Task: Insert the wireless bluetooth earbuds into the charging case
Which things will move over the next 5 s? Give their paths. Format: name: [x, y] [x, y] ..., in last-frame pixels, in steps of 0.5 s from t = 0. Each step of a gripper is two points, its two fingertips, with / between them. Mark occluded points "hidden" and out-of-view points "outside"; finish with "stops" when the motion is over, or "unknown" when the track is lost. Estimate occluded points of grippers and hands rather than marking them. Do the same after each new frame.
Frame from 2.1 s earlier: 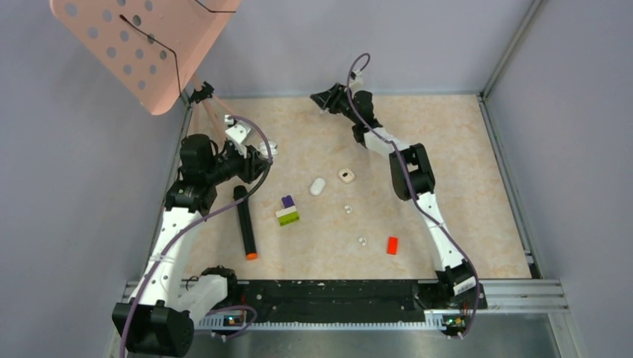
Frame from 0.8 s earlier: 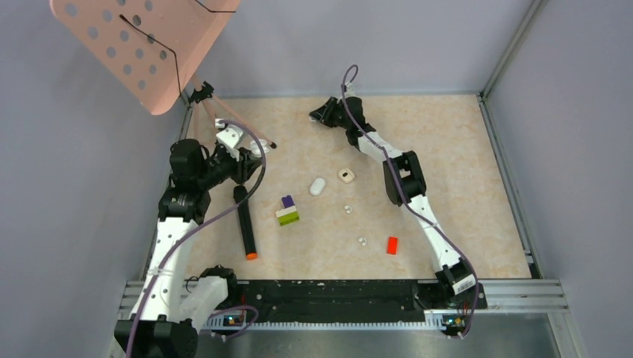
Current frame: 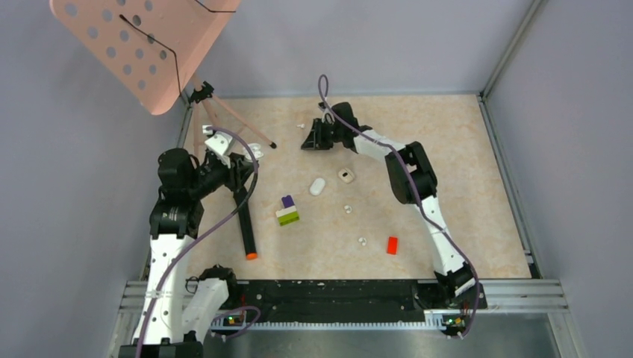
white earbud charging case: [253, 152] [253, 145] [251, 143] [250, 142] [247, 140] [247, 140] [247, 146] [245, 146] [249, 147] [278, 159] [306, 182]
robot's left gripper: [252, 159]/[257, 163] [252, 153]/[258, 157] [250, 152]/[256, 156] [249, 151]/[255, 154] [246, 145]/[252, 150] [246, 146]/[253, 150] [246, 154]/[252, 158] [243, 150]/[248, 156] [242, 151]/[247, 157] [261, 151]/[265, 157] [306, 185]/[307, 190]
robot's right gripper: [303, 147]/[306, 148] [304, 121]/[314, 122] [300, 124]/[308, 124] [297, 125]/[303, 125] [300, 125]/[301, 125] [304, 131]/[307, 131] [291, 108]/[305, 108] [290, 104]/[302, 110] [281, 112]/[291, 117] [291, 117]/[303, 117] [382, 92]/[404, 88]

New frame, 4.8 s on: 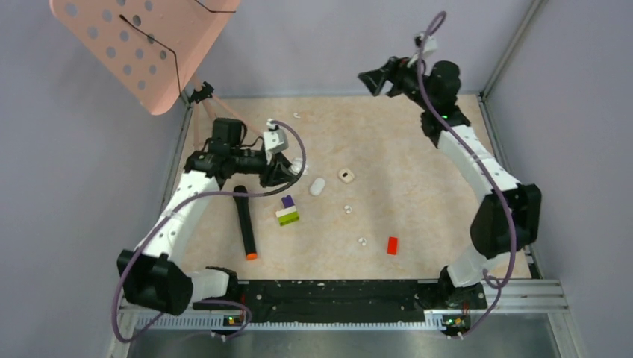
white earbud charging case: [298, 167] [321, 211] [329, 217] [328, 212] stops
robot's left gripper: [296, 171]/[298, 178] [319, 222]/[319, 225] [321, 215]/[326, 219] [292, 130]/[311, 143] [282, 107]/[302, 110] [288, 108]/[303, 105] [286, 116]/[295, 114] [292, 118]/[298, 116] [297, 122]/[299, 122] [292, 112]/[300, 111] [292, 117]/[300, 115]
robot's right gripper: [358, 75]/[377, 71] [383, 122]/[405, 119] [386, 120]/[409, 117] [392, 122]/[415, 120] [393, 125]/[418, 124] [394, 119]/[419, 117] [394, 119]/[419, 117] [395, 119]/[420, 117] [398, 122]/[423, 121] stops

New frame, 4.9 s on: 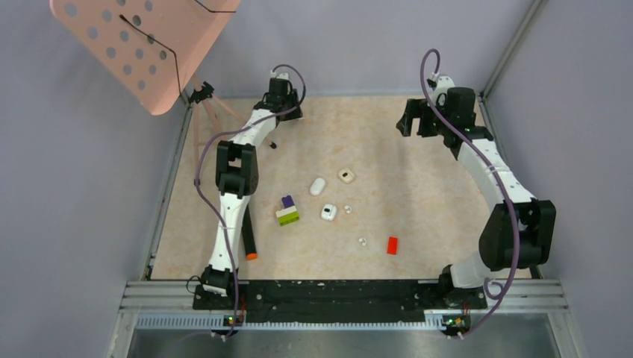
white earbud: hidden [301, 118] [305, 120] [326, 139] [335, 154] [336, 158] [336, 158] hidden hidden [349, 166] [349, 166]
robot's left gripper: [292, 116]/[300, 114] [291, 116]/[297, 113] [299, 119]/[303, 117] [324, 127]/[325, 127] [344, 161]/[347, 160] [292, 126]/[304, 128] [275, 170]/[287, 173] [272, 169]/[285, 172] [274, 166]/[286, 168] [276, 166]/[288, 168] [276, 170]/[290, 173]
robot's right gripper: [399, 125]/[424, 122] [400, 119]/[426, 116] [400, 119]/[425, 116] [400, 124]/[426, 121] [401, 135]/[426, 132] [374, 152]/[387, 148] [331, 148]/[342, 148] [329, 156]/[336, 155] [332, 157]/[333, 156] [358, 172]/[358, 172] [372, 159]/[375, 154]

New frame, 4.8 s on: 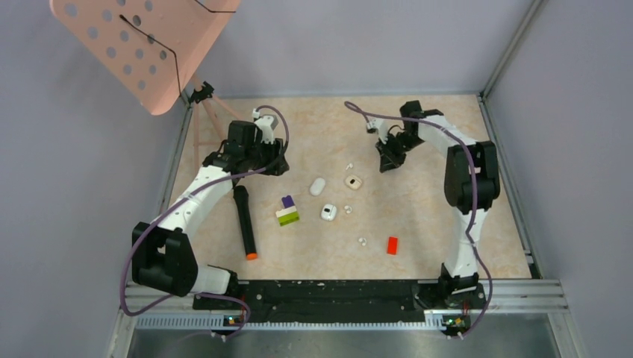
white earbud charging case: [328, 212] [328, 212] [328, 212] hidden [331, 198] [330, 177] [329, 170] [329, 165] [330, 154] [335, 136] [337, 132]
robot's left gripper: [276, 166]/[288, 168] [274, 181]/[291, 185] [267, 191]/[285, 190] [264, 190]/[282, 189] [288, 175]/[301, 177] [323, 152]/[327, 160] [327, 158]/[330, 163] [328, 163]/[330, 167] [330, 161]/[330, 164] [334, 135]/[334, 139] [335, 133]/[335, 137]
robot's right gripper: [379, 171]/[380, 169] [343, 203]/[347, 185] [325, 223]/[331, 201] [328, 220]/[332, 204] [335, 196]/[335, 181] [333, 179]/[328, 164] [334, 178]/[328, 163] [332, 170]/[328, 155] [336, 168]/[334, 139] [341, 150]/[350, 131] [339, 138]/[341, 134]

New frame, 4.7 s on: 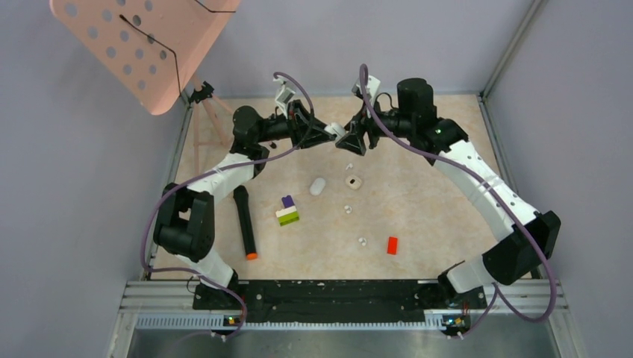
white earbud charging case: [335, 131] [338, 133] [341, 136] [342, 138] [340, 139] [341, 139] [340, 137] [340, 133] [341, 131] [343, 137] [319, 133]
robot's left gripper: [335, 132]/[335, 136] [335, 133]/[335, 138] [335, 139]/[335, 148] [336, 135]/[338, 148] [340, 137]/[342, 146] [342, 139]/[343, 147] [343, 142]/[344, 147] [342, 135]/[343, 139] [343, 133]/[343, 138] [342, 143]/[343, 148] [322, 134]/[323, 138]
robot's right gripper: [337, 143]/[345, 128] [339, 138]/[341, 134] [346, 132]/[347, 127] [350, 140]/[350, 135] [349, 141]/[349, 136] [349, 142]/[349, 137] [349, 143]/[350, 138] [348, 131]/[350, 128] [349, 126]/[351, 124] [358, 110]/[362, 105] [366, 132]/[370, 129]

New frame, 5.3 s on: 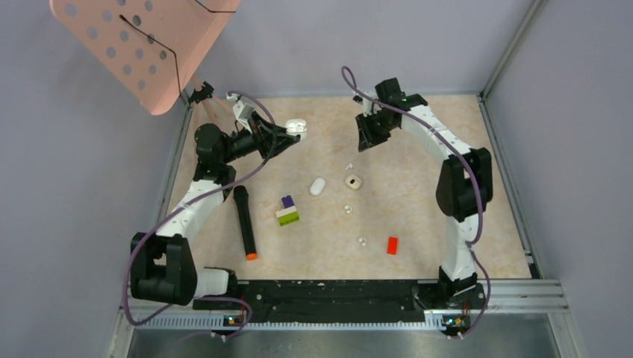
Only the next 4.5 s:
white earbud charging case: [296, 128] [286, 137] [284, 138] [282, 139] [287, 140] [305, 141] [314, 136] [310, 137] [306, 139] [304, 141]
robot's left gripper: [296, 133]/[298, 137] [287, 143]/[289, 145] [284, 144]/[287, 146] [282, 144]/[285, 146] [286, 146]/[288, 148] [310, 143]/[312, 145] [319, 137]/[321, 140] stops
robot's right gripper: [359, 150]/[364, 148] [350, 161]/[356, 158] [349, 163]/[353, 161] [349, 165]/[353, 163] [351, 162]/[352, 161] [349, 105]/[350, 103] [322, 123]/[323, 121] [317, 123]/[317, 121] [315, 124]/[316, 122] [313, 130]/[315, 122]

